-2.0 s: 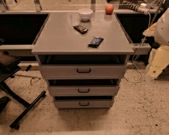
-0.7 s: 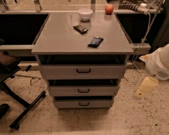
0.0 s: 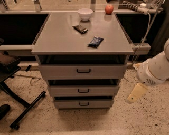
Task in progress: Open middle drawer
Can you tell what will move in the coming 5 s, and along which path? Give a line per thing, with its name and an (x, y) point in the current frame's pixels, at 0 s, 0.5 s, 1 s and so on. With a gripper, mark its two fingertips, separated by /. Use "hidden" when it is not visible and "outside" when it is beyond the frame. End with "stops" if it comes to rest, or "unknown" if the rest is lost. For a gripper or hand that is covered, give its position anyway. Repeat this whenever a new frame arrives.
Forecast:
robot gripper: (133, 66)/(128, 102) (130, 73)/(124, 107) (125, 86)/(116, 117) (121, 91)/(111, 119) (119, 91)/(109, 118) (116, 91)/(106, 116) (113, 89)/(102, 114) (105, 88)/(96, 112) (102, 86)/(93, 109) (101, 84)/(91, 106) (99, 82)/(90, 103)

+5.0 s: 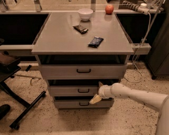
gray drawer with black handle: (83, 80) (83, 80) (83, 80) (83, 81) (83, 83) (83, 84) (83, 85) (83, 86) (83, 87) (83, 88) (83, 89)
robot gripper: (99, 82)/(90, 103) (98, 82)/(89, 102) (98, 82)/(90, 103) (98, 84)/(90, 106) (98, 87)/(91, 109) (98, 87)/(91, 110) (97, 89)/(91, 113) (97, 89)/(91, 113) (96, 91)/(91, 114) (96, 92)/(91, 116) (95, 94)/(90, 118)

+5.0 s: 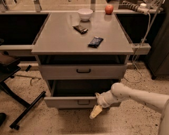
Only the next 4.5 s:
gray drawer with black handle: (83, 89) (83, 91) (83, 96) (83, 97) (83, 98) (83, 102) (83, 102) (83, 102) (84, 104) (84, 105)
robot gripper: (95, 94)/(90, 118) (95, 96)/(90, 120) (94, 102)/(88, 127) (94, 103)/(88, 129) (93, 104)/(88, 130) (93, 108)/(87, 134) (93, 109)/(87, 134) (92, 111)/(86, 134) (91, 112)/(86, 134) (91, 113)/(86, 134)

